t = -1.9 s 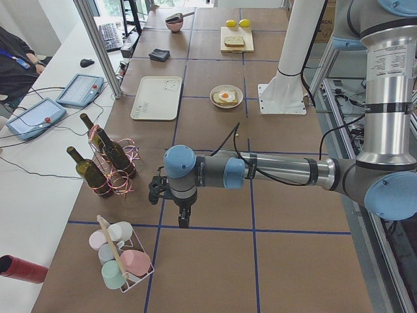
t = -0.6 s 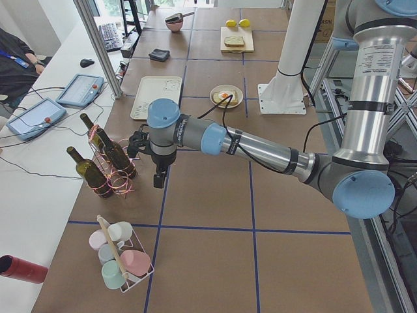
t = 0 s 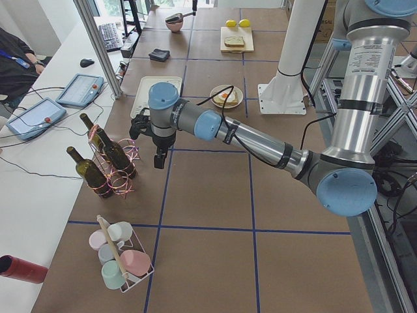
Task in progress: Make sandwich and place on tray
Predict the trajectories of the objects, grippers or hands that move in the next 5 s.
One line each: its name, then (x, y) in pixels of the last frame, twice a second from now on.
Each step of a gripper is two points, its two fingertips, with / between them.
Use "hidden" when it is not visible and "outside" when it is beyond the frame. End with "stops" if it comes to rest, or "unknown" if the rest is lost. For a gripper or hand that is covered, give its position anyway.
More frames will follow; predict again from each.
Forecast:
robot's left gripper: (161, 168)/(167, 149) (165, 158)/(170, 139) (168, 151)/(172, 132) (173, 145)/(176, 127) (177, 140)/(179, 122) stops
robot's right gripper: (195, 17)/(196, 12) (211, 22)/(212, 18) (222, 26)/(223, 22) (225, 32)/(225, 27) (230, 37)/(229, 32) (234, 39)/(233, 34) (235, 41)/(234, 37) stops

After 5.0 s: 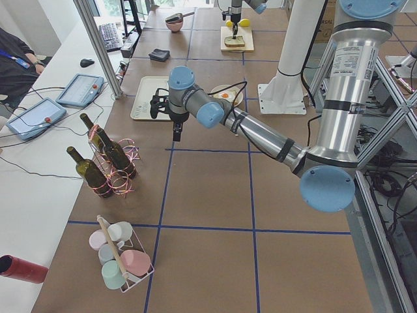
plain bread slice: (234, 41) (229, 42) (223, 44) (223, 61) (222, 79) (222, 87) (222, 91) hidden hidden hidden hidden
robot's left gripper: (177, 140)/(179, 123) (176, 141)/(179, 123) (176, 142)/(178, 124) (176, 143)/(178, 125) (176, 145)/(178, 127) (177, 145)/(179, 127) (184, 137)/(185, 120) (194, 123)/(194, 107) (208, 113)/(207, 100) (222, 111)/(221, 102) (231, 111)/(230, 105)
robot's right gripper: (234, 41)/(234, 40) (232, 39)/(232, 38) (223, 42)/(223, 42) (216, 54)/(216, 54) (222, 76)/(222, 76) (221, 85)/(221, 85) (222, 87)/(222, 86) (220, 85)/(221, 82) (213, 71)/(215, 66) (207, 59)/(208, 54) (206, 56)/(207, 50)

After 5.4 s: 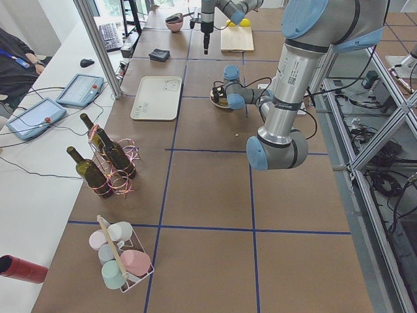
plain bread slice: (223, 93) hidden hidden hidden (197, 81) (181, 84) (164, 87) (149, 90) stops
round white plate: (226, 96) hidden hidden hidden (199, 85) (183, 88) (166, 91) (152, 93) stops
bread slice with fried egg: (225, 97) hidden hidden hidden (199, 85) (183, 89) (166, 92) (152, 95) stops
robot's left gripper: (232, 110)/(231, 106) (231, 107)/(230, 106) (229, 100)/(229, 99) (226, 94)/(225, 93) (210, 94)/(209, 94) (189, 93)/(189, 93) (176, 96)/(176, 95) (168, 99)/(167, 98) (169, 99)/(167, 98) (184, 102)/(174, 91) (183, 107)/(176, 93)
robot's right gripper: (206, 55)/(207, 50) (207, 54)/(208, 48) (209, 50)/(209, 44) (209, 45)/(208, 39) (209, 34)/(207, 28) (205, 25)/(203, 19) (204, 21)/(202, 15) (204, 20)/(202, 15) (204, 20)/(202, 14) (204, 20)/(202, 14) (205, 15)/(204, 9)

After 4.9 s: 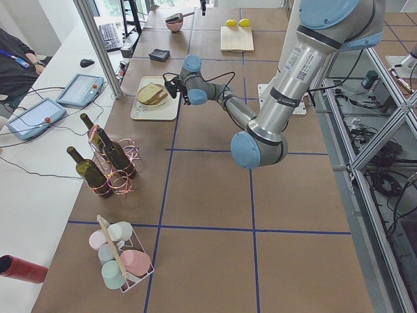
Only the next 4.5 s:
robot's left gripper: (185, 104)/(177, 91) (175, 118)/(172, 103) (160, 148)/(164, 133) (157, 199)/(165, 179) (177, 236)/(183, 212) (181, 230)/(186, 206) (182, 224)/(186, 200) stops
robot's right gripper: (205, 17)/(203, 11) (208, 8)/(206, 3) (211, 5)/outside (211, 4)/outside (214, 3)/outside stops

